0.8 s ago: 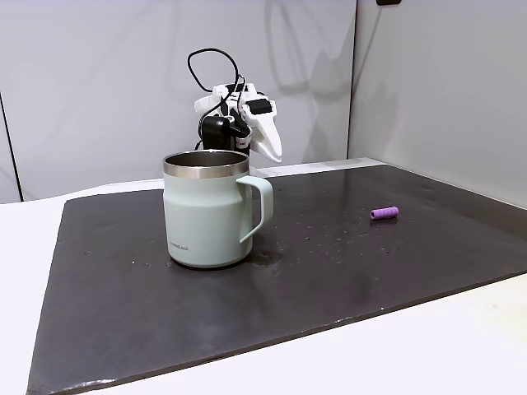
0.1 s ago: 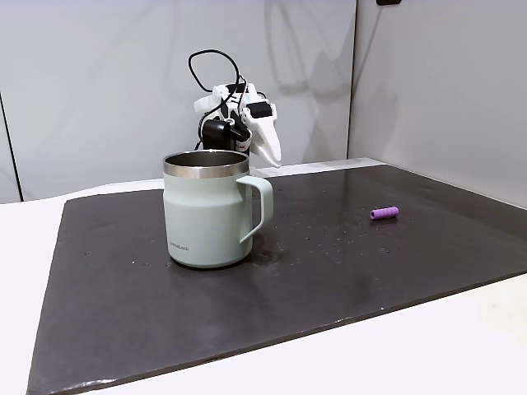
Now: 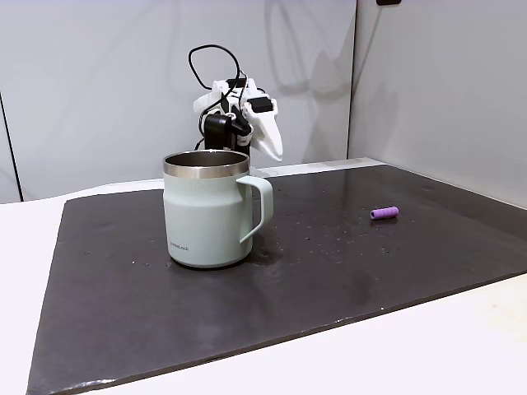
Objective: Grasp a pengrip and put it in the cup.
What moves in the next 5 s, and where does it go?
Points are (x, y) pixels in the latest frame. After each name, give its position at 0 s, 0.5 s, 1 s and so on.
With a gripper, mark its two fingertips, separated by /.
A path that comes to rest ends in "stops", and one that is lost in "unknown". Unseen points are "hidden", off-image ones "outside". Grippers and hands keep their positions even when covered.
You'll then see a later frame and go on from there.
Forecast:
purple pen grip: (385, 213) (385, 213) (385, 213) (385, 213) (385, 213) (385, 213) (384, 212) (378, 206) (372, 166) (359, 102) (302, 93)
white robot gripper: (280, 156)/(279, 160) (292, 114)/(291, 118) (327, 88)/(322, 95) (352, 125)/(340, 128) (378, 161)/(359, 161) (393, 197)/(371, 192) (391, 217)/(374, 209) (383, 209)/(374, 204) (377, 167)/(369, 163) (364, 101)/(356, 100) (306, 93)/(300, 92)

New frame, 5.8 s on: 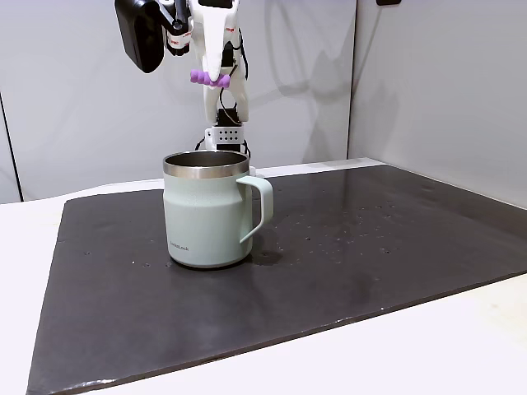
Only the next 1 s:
white robot gripper: (214, 80)/(211, 81) (211, 54)/(207, 86) (209, 29)/(203, 90)

